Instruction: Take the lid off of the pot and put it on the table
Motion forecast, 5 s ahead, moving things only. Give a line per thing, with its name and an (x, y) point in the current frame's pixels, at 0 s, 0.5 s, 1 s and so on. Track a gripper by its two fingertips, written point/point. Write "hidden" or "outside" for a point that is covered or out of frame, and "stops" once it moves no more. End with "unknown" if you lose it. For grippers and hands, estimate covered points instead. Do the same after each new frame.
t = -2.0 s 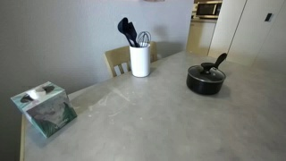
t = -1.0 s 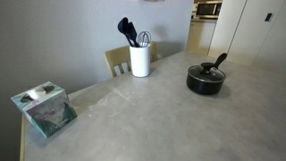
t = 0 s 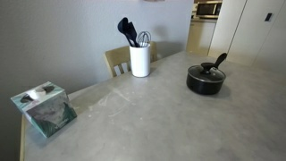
gripper: outside outside outside outside outside (275, 21)/outside (252, 28)/(268, 29) (244, 35)/(260, 38) (221, 50)/(234, 57) (215, 55)/(226, 62) (214, 58)/(225, 65)

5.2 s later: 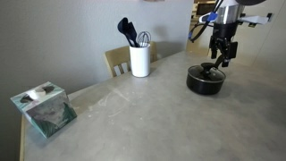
glass pot lid with black knob: (206, 73) (206, 73) (206, 73) (207, 73) (208, 69) (205, 68) (194, 76) (182, 93) (171, 111) (165, 111) (163, 111)
gripper: (213, 59)/(224, 66) (209, 61)/(218, 69) (203, 66)/(210, 72) (205, 68)/(208, 71) (207, 63)/(211, 66) (202, 59)/(206, 62) (192, 66)/(197, 70) (179, 85)/(178, 91) (171, 104)/(166, 109) (167, 103)/(161, 107) (164, 102)/(159, 107)

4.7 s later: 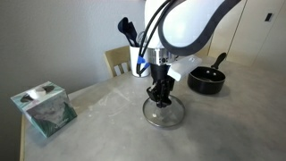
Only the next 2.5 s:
gripper: (165, 102)/(160, 107) (163, 103)/(158, 108) (161, 102)/(156, 106) (163, 101)/(156, 108) (163, 90)/(154, 103) (163, 77)/(155, 90)

